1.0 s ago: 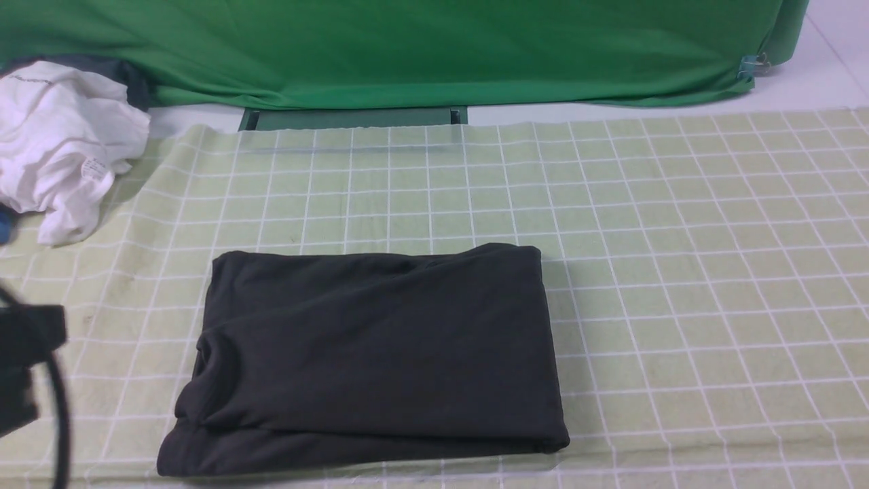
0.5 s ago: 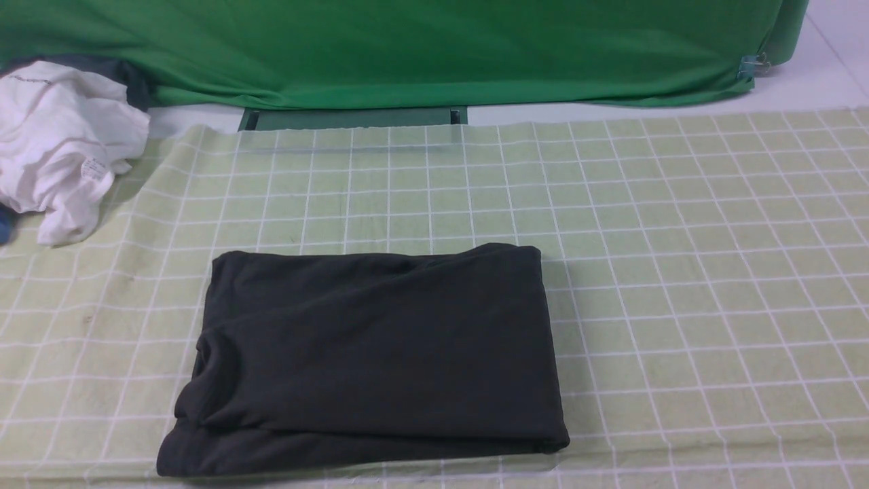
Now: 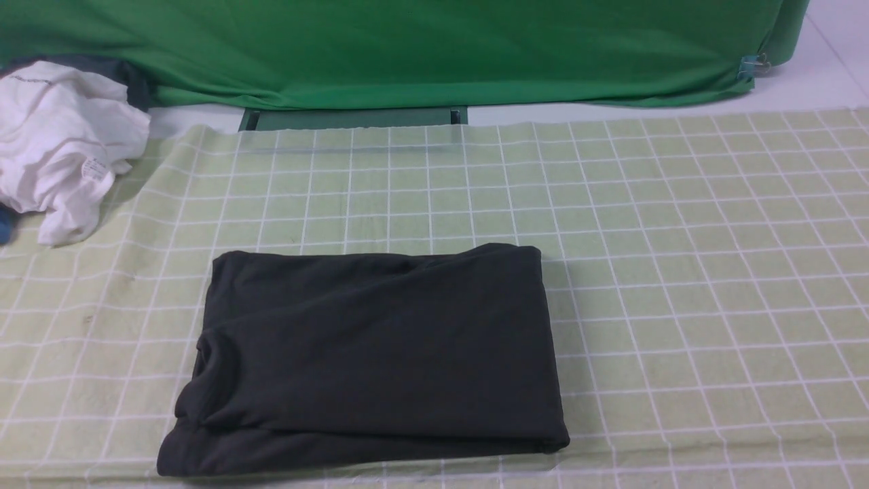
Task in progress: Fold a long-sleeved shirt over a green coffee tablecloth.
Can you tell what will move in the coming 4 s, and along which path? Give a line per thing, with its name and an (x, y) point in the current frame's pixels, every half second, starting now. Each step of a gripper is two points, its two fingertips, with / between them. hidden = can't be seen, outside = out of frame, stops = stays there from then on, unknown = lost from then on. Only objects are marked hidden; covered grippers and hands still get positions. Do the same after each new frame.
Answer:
robot's left gripper: outside (2, 369)/(5, 369) (46, 414)/(48, 414) stops

